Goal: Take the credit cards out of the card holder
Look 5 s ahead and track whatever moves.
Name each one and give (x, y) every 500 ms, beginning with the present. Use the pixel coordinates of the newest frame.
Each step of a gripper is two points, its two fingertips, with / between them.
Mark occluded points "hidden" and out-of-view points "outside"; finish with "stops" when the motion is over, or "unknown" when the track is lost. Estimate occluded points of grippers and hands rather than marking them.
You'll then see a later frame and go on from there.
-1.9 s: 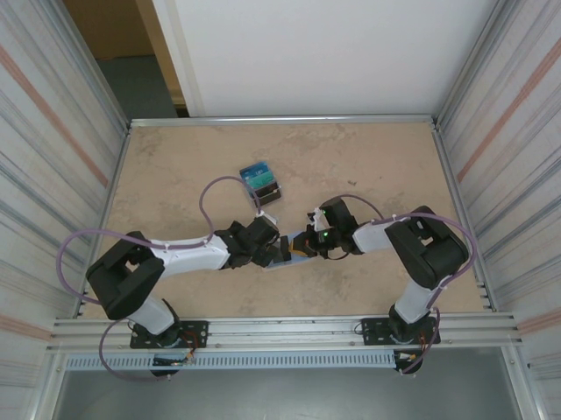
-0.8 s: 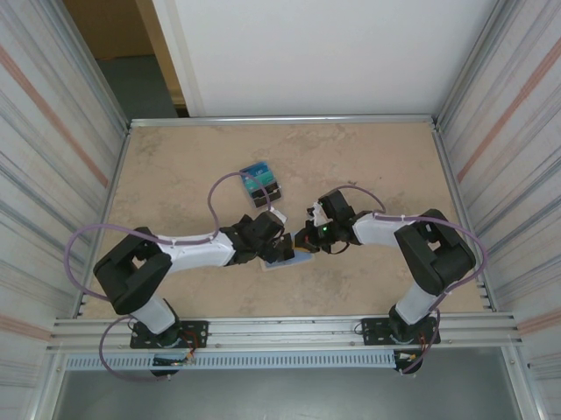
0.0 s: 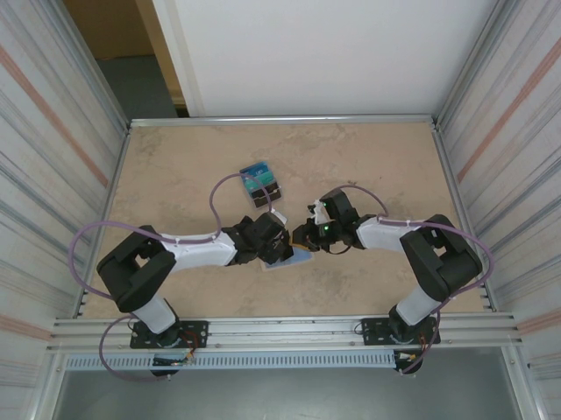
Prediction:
black credit card: (286, 246) (286, 247) (296, 241) (295, 225) (285, 211) (281, 218) (277, 222) (272, 211) (267, 200) (268, 196) (271, 197)
robot's left gripper: (254, 226)/(277, 244) (254, 226)/(277, 244) (249, 211)/(276, 228) (228, 194)/(259, 207) (244, 182)/(265, 209) (270, 202)/(271, 215) (274, 218)/(273, 223) (272, 217)/(272, 218) (258, 201)/(259, 202) (261, 195)/(261, 195) (261, 195)/(264, 200)
robot's right gripper: (290, 241)/(292, 242) (288, 246)/(288, 246) (299, 239)/(299, 239) (300, 225)/(300, 225) (290, 211)/(290, 211) (284, 222)/(284, 222) (283, 222)/(284, 222) (295, 215)/(306, 202) (290, 204)/(301, 194) (274, 203)/(277, 196) (277, 200)/(277, 200)

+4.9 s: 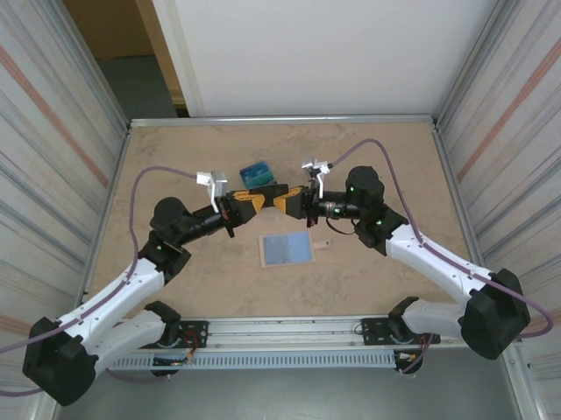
black credit card: (270, 195) (277, 206) (281, 214) (282, 216) (268, 179) (268, 180) (267, 182) (265, 185) stops
robot's left gripper: (262, 196)/(263, 197) (259, 179)/(267, 196) (277, 198)/(280, 215) (280, 212)/(280, 212) (266, 178)/(267, 179) (268, 177)/(269, 178) (266, 179)/(266, 179) (266, 183)/(266, 183) (265, 182)/(267, 186) (250, 162)/(263, 178) (192, 179)/(224, 187)
robot's right gripper: (275, 198)/(276, 198) (284, 209)/(285, 209) (287, 218)/(287, 218) (286, 220)/(288, 214) (296, 207)/(317, 186) (307, 194)/(335, 182) (311, 189)/(340, 180) (312, 189)/(341, 180) (312, 191)/(341, 182) (307, 197)/(336, 194) (278, 231)/(295, 228)

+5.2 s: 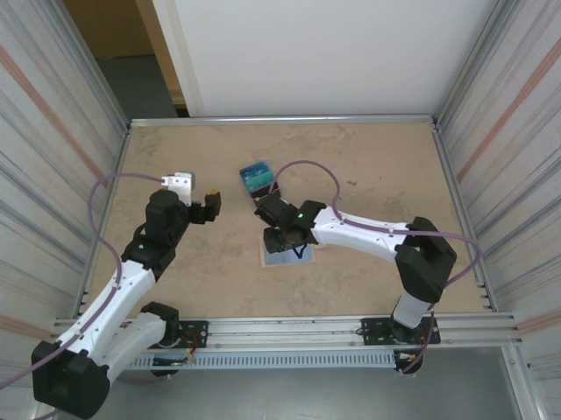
robot's left gripper: (179, 188)/(213, 191) (175, 192)/(208, 192) (177, 194)/(210, 193) (178, 194)/(211, 194) (180, 194)/(213, 195) (182, 191)/(214, 192) (189, 190)/(222, 194) (195, 193)/(227, 198) (199, 196)/(232, 202) (217, 200)/(248, 211) (228, 207)/(257, 220)
robot's right gripper: (272, 241)/(284, 238) (267, 252)/(278, 248) (265, 255)/(280, 249) (265, 257)/(279, 252) (268, 256)/(279, 253) (272, 252)/(280, 250) (284, 248)/(292, 246) (283, 248)/(297, 246) (287, 249)/(293, 247) (294, 249)/(299, 249) (302, 248)/(309, 247)

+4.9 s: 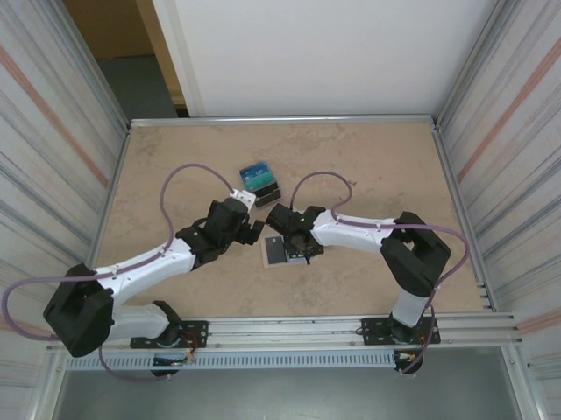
black credit card: (276, 250) (276, 250) (276, 250) (277, 250) (277, 249) (277, 249) (278, 249) (278, 247) (282, 247) (288, 246) (295, 245)
robot's left gripper: (227, 206)/(256, 219) (234, 213)/(262, 227) (239, 222)/(266, 237) (240, 228)/(266, 243) (242, 228)/(267, 243) (242, 227)/(267, 243) (240, 227)/(265, 243) (240, 227)/(265, 244) (240, 227)/(265, 244) (242, 224)/(267, 241) (243, 223)/(267, 241)
robot's right gripper: (298, 248)/(305, 248) (309, 245)/(317, 245) (288, 238)/(293, 238) (283, 243)/(286, 244) (285, 248)/(288, 249) (283, 248)/(285, 249) (282, 247)/(282, 247) (286, 245)/(286, 245) (291, 246)/(291, 246) (296, 244)/(296, 244) (304, 242)/(304, 243)

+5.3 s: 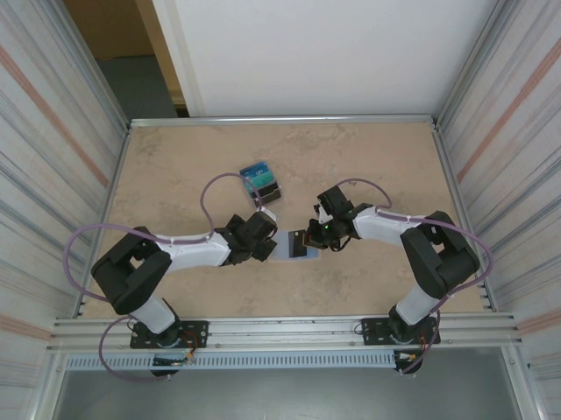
black credit card: (298, 244) (298, 244) (298, 245) (297, 240) (297, 234) (296, 229) (285, 236) (281, 228) (277, 220) (273, 213) (275, 213)
robot's left gripper: (242, 223)/(267, 240) (250, 213)/(276, 230) (261, 214)/(284, 233) (258, 215)/(281, 234) (254, 206)/(278, 225) (258, 191)/(276, 209) (277, 212)/(281, 228) (281, 232)/(282, 235) (278, 227)/(279, 228) (272, 214)/(273, 214) (275, 213)/(275, 214)
robot's right gripper: (306, 242)/(306, 242) (306, 242)/(306, 242) (306, 243)/(306, 243) (313, 242)/(313, 242) (319, 234)/(319, 234) (304, 227)/(304, 227) (291, 233)/(291, 233) (290, 230)/(291, 230) (295, 227)/(308, 217) (296, 218)/(308, 209) (286, 215)/(292, 209)

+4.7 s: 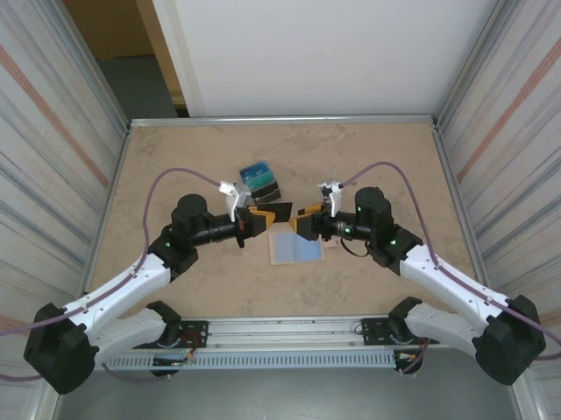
black credit card: (274, 213) (276, 213) (282, 213) (283, 221) (281, 230) (275, 218) (268, 195) (265, 185) stops
robot's left gripper: (273, 214)/(274, 215) (276, 214)/(276, 214) (265, 208)/(270, 216) (267, 197)/(272, 211) (282, 221)/(282, 226) (278, 215)/(278, 215) (268, 184)/(269, 185) (267, 178)/(267, 178) (267, 179)/(268, 179) (267, 181)/(268, 182) (265, 183)/(267, 186)
robot's right gripper: (291, 219)/(299, 212) (285, 213)/(288, 210) (291, 212)/(291, 212) (294, 223)/(294, 222) (290, 230)/(290, 230) (290, 228)/(300, 214) (305, 202)/(332, 191) (317, 195)/(347, 192) (322, 192)/(353, 191) stops

